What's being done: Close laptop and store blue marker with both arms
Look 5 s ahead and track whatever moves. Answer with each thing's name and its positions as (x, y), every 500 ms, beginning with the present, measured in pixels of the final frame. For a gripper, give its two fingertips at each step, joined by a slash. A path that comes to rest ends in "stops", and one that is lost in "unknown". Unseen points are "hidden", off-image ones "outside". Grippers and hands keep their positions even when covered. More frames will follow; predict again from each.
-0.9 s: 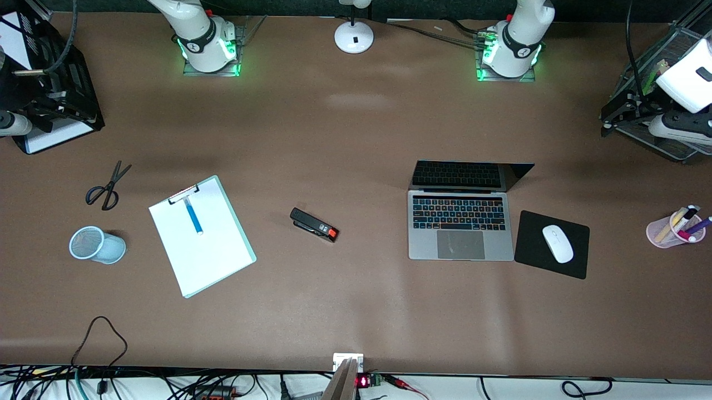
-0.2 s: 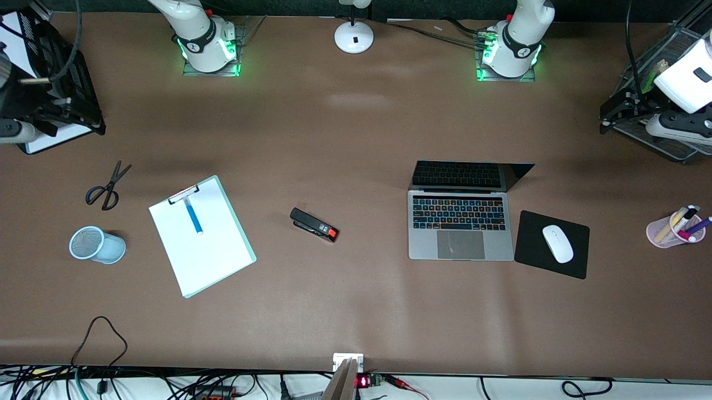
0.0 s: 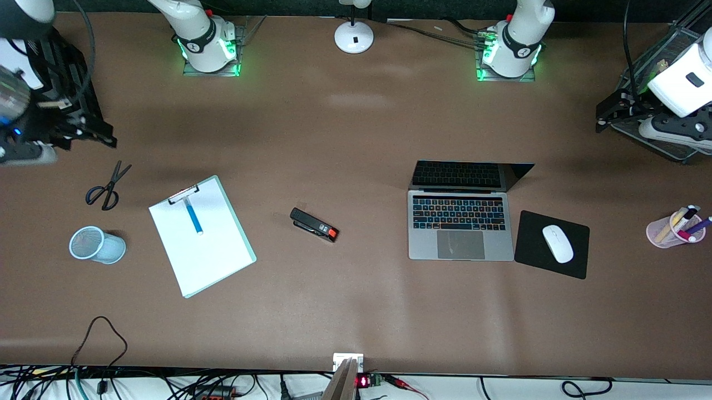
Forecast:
silver laptop: (462, 211) (462, 211) (462, 211) (462, 211) (462, 211) (462, 220) stops
blue marker: (192, 214) (192, 214) (192, 214) (192, 214) hidden hidden hidden hidden (98, 244) (94, 246) (88, 248)
robot's left gripper: (598, 128)/(646, 137) (574, 128)/(601, 134) (515, 126)/(515, 126) (474, 137)/(474, 137) (463, 157)/(464, 157) (468, 180)/(468, 180) (475, 204)/(475, 204) (475, 227)/(475, 227) (471, 247)/(471, 247) (464, 252)/(464, 252) (466, 252)/(466, 252)
robot's right gripper: (71, 147)/(113, 145) (119, 183)/(155, 177) (149, 205)/(180, 195) (183, 223)/(202, 214) (186, 232)/(202, 223) (193, 237)/(203, 232) (193, 240)/(198, 237) (157, 245)/(162, 242) (118, 250)/(124, 245) (98, 257)/(103, 251) (93, 257)/(97, 251)

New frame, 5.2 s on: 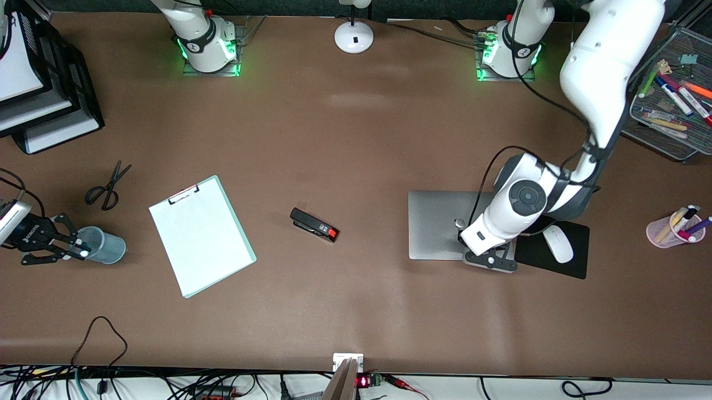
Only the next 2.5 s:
robot's left gripper: (471, 248)/(472, 248) (486, 214)/(488, 215) (507, 170)/(520, 172) (499, 155)/(542, 163) (526, 136)/(571, 147) (575, 136)/(621, 140)
robot's right gripper: (86, 258)/(91, 251) (70, 265)/(88, 241) (62, 254)/(89, 225) (75, 207)/(106, 189) (100, 156)/(138, 152) (72, 124)/(115, 126)

